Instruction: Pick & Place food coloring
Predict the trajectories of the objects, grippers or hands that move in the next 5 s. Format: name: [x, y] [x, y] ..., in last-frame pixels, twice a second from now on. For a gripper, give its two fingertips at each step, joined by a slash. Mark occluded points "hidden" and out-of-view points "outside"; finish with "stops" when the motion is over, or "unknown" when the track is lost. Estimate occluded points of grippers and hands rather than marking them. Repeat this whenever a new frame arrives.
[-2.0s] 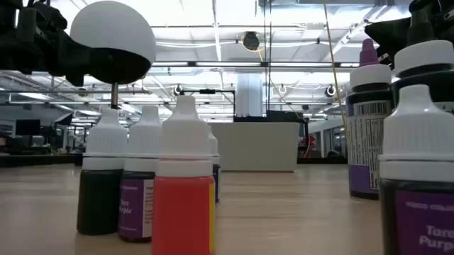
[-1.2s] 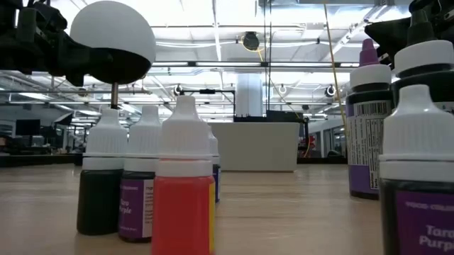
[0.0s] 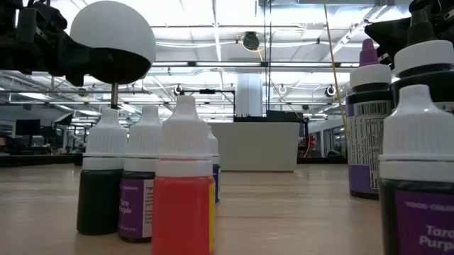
robot's left gripper: [114, 60]/[112, 58] [114, 60]/[112, 58] [114, 60]/[112, 58] [114, 60]/[112, 58] [114, 56]/[112, 54] [110, 62]/[108, 59] [110, 61]/[108, 58] [118, 84]/[117, 83] [143, 109]/[143, 109] [179, 135]/[180, 135] [194, 142]/[194, 142]
robot's right gripper: [366, 37]/[366, 37] [366, 37]/[366, 37] [366, 37]/[366, 37] [366, 37]/[366, 37] [366, 33]/[366, 33] [366, 28]/[366, 28] [355, 33]/[355, 33] [343, 79]/[343, 79] [330, 107]/[330, 107] [313, 126]/[313, 126] [302, 136]/[302, 136]

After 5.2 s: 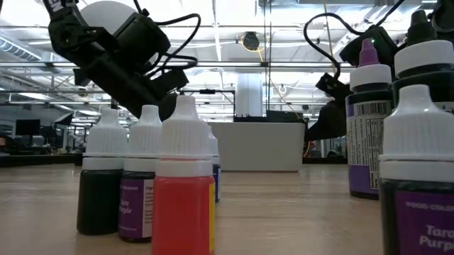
robot's left gripper: [197, 145]/[197, 145] [196, 146]/[196, 146] [196, 146]/[196, 146] [195, 148]/[195, 148] [180, 148]/[180, 148] [144, 80]/[144, 80] [130, 70]/[130, 69] [130, 70]/[130, 69] [133, 63]/[132, 62] stops
robot's right gripper: [302, 136]/[302, 136] [300, 136]/[300, 136] [299, 133]/[299, 133] [301, 136]/[301, 136] [309, 132]/[309, 132] [326, 62]/[326, 62] outside outside outside outside outside

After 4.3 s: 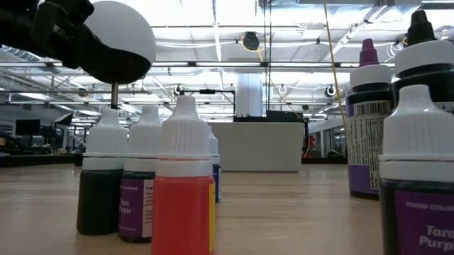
blue food coloring bottle: hidden hidden hidden hidden hidden hidden hidden hidden hidden [215, 23] [213, 60]
robot's right gripper: outside outside outside outside outside outside outside outside outside [209, 16]/[213, 22] [200, 64]/[205, 67]

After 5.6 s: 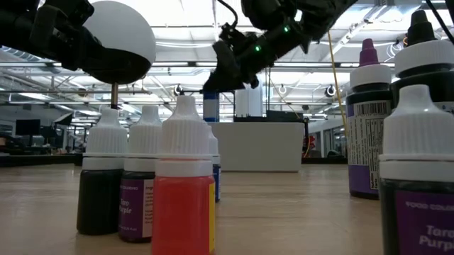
blue food coloring bottle: [211, 103] [211, 113] [212, 122] [213, 131] [213, 134] [213, 137] stops
robot's right gripper: [208, 90]/[213, 92] [212, 97]/[217, 99] [210, 110]/[214, 112] [209, 117]/[214, 118] [207, 125]/[212, 126] [206, 125]/[214, 126] [205, 104]/[214, 106] [241, 7]/[245, 18] outside outside outside

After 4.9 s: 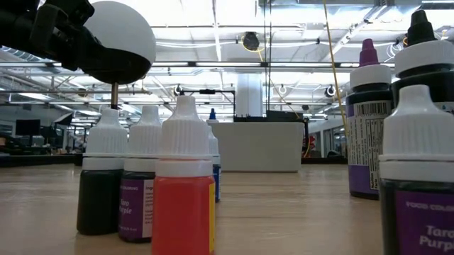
green food coloring bottle: hidden hidden hidden hidden hidden hidden [445, 57] [379, 31] [318, 19] [284, 23] [257, 30]
robot's right gripper: outside outside outside/[423, 28] outside/[436, 44] outside/[423, 61] outside/[439, 57] outside outside outside outside/[274, 4] [267, 3]/[266, 14]

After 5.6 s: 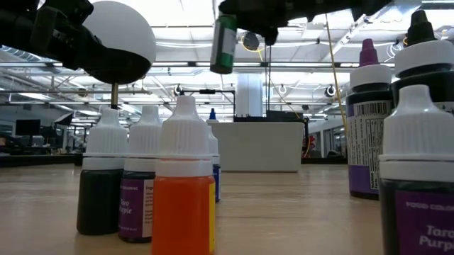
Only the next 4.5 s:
green food coloring bottle: [224, 38] [215, 65] [206, 92] [211, 96] [215, 101] [214, 111] [210, 127] [210, 134] stops
robot's right gripper: [218, 10]/[221, 19] [205, 50]/[209, 55] [201, 73]/[206, 76] [203, 75]/[208, 78] [211, 81]/[216, 84] [208, 94]/[214, 97] [206, 108]/[211, 110] [206, 112]/[211, 115] [205, 118]/[211, 121] [204, 118]/[212, 121]

